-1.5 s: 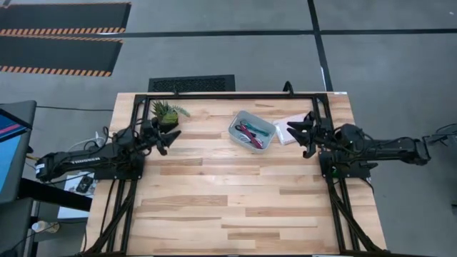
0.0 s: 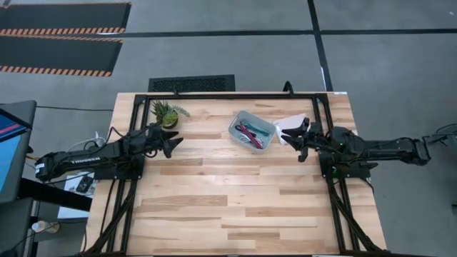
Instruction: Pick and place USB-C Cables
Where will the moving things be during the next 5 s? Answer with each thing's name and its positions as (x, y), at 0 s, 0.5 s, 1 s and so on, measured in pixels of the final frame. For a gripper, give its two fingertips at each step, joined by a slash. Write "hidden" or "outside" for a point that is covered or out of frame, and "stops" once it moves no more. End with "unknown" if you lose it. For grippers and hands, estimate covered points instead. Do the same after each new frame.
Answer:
robot's right gripper: (281, 136)/(281, 131) (279, 141)/(280, 136) (280, 145)/(281, 140) stops

